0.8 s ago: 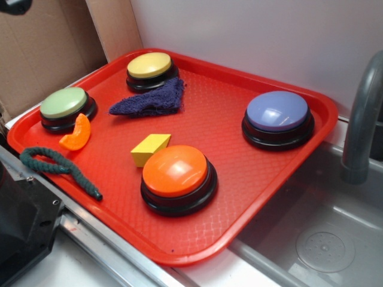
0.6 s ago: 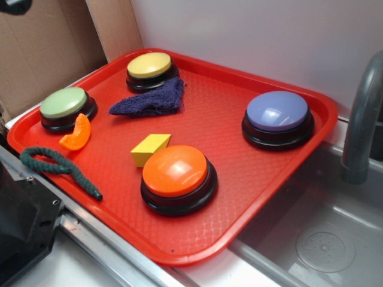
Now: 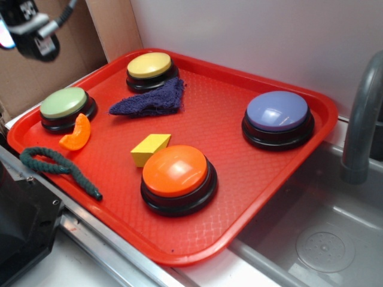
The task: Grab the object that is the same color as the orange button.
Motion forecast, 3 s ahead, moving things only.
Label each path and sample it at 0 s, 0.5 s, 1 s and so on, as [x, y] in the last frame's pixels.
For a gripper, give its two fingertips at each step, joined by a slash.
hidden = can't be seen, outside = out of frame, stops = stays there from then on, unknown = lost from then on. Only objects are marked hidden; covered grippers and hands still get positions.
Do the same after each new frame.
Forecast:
orange fruit slice: [77, 134] [77, 134] [77, 134] [77, 134] [77, 134] [84, 85] [89, 55]
robot's right gripper: [16, 49]/[49, 56] [36, 109]/[74, 115] [58, 134]/[95, 137] [72, 145]/[100, 147] [76, 146]/[94, 147] [87, 104]/[106, 104] [107, 53]/[125, 52]

